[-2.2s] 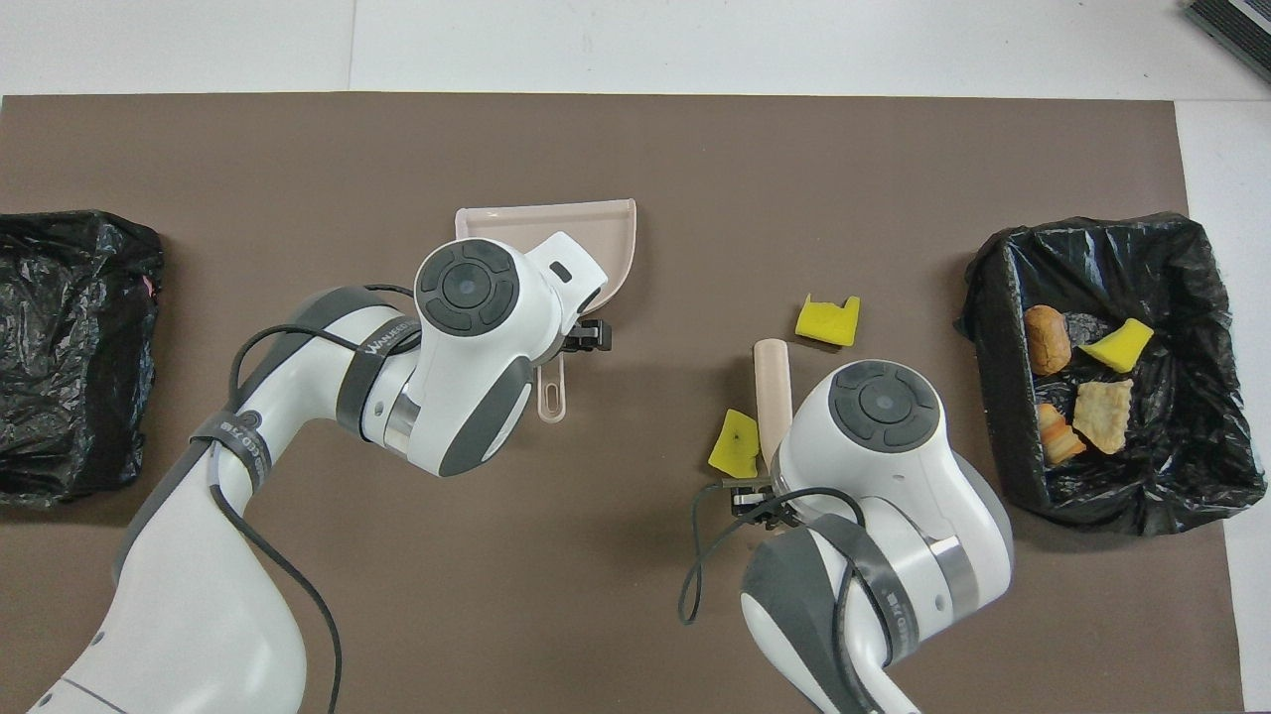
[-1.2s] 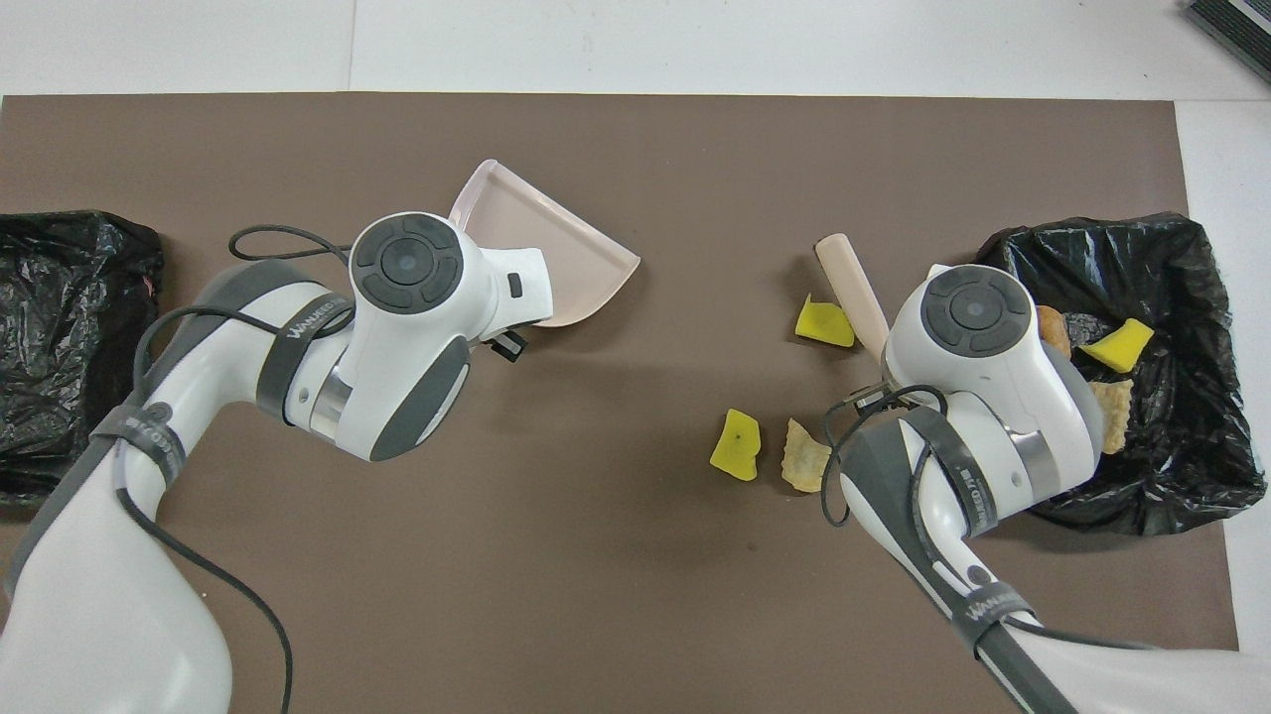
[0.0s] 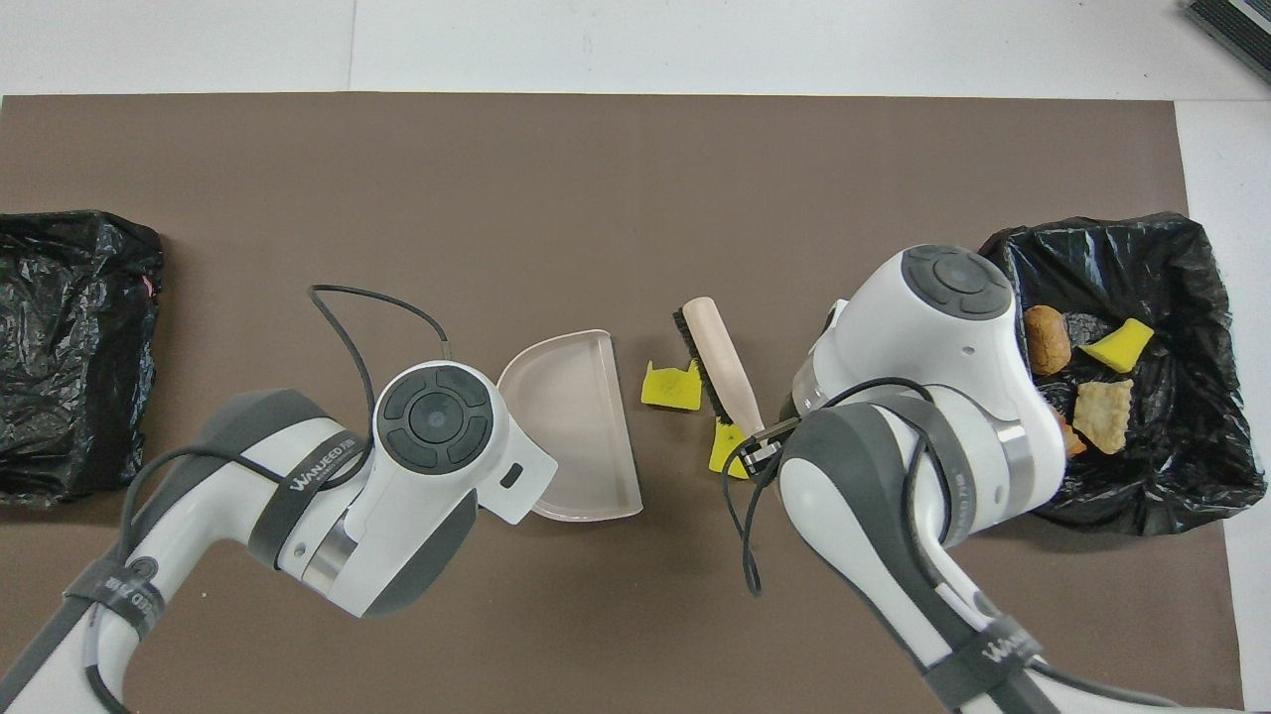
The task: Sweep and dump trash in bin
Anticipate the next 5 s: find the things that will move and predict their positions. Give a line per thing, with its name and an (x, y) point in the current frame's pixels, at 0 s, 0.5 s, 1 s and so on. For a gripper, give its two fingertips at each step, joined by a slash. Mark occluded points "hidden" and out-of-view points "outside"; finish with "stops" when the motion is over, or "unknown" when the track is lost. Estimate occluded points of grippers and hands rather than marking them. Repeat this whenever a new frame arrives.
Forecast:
pale pink dustpan: (556, 432) (567, 434) (574, 442) (573, 448) (557, 435) (526, 410) (390, 354) (107, 313) (8, 321) hidden hidden
beige hand brush: (747, 407) (839, 443) (832, 472) (740, 463) (697, 446) (685, 443) (637, 493) (576, 553) (570, 561) stops
notched yellow sponge piece: (671, 385) (671, 385) (671, 385) (658, 387) (597, 381) (517, 363) (378, 304) (137, 260) hidden hidden hidden
yellow sponge chunk: (733, 444) (733, 444) (733, 444) (660, 444) (577, 444) (507, 437) (368, 388) (135, 357) hidden hidden hidden
tan bread scrap: hidden (802, 456) (787, 456) (702, 444) (615, 430) (543, 412) (405, 357) (169, 319) hidden hidden (36, 333)
robot's left gripper: (471, 456)/(468, 430) (480, 454)/(477, 428) (488, 459)/(486, 433) (484, 467)/(482, 441) (479, 467)/(478, 442) (449, 440)/(445, 415) (297, 386)/(293, 359) outside outside outside outside
robot's right gripper: (782, 468)/(763, 476) (873, 497)/(852, 499) (868, 541)/(848, 540) (764, 509)/(744, 510) (644, 511)/(624, 513) (717, 500)/(696, 502) (660, 567)/(637, 571) (587, 623)/(566, 625) (614, 595)/(553, 603) (734, 470)/(649, 497) (919, 342)/(829, 383)

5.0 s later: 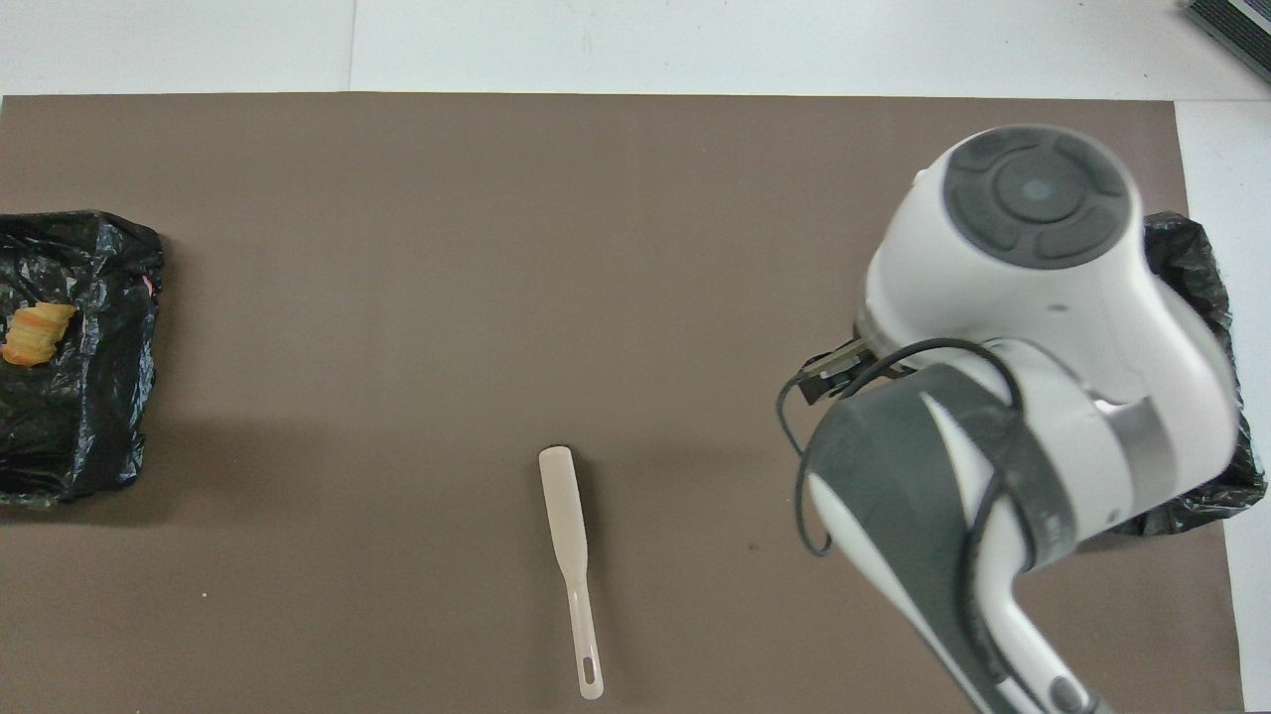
pale pink dustpan: hidden hidden (56, 292) (278, 247) (444, 230) (520, 225) (548, 237) stops
robot's left gripper: outside outside outside (241, 313)/(218, 295) (440, 304)/(414, 300) (537, 303)/(511, 304) (572, 298)/(534, 301) (532, 255)/(452, 264) (268, 277)/(165, 281) (127, 330)/(6, 330) (78, 348)/outside
robot's right gripper: (919, 342)/(829, 383) (1123, 293)/(1020, 319) (1209, 306)/(1104, 309) (1195, 341)/(1090, 340) stops

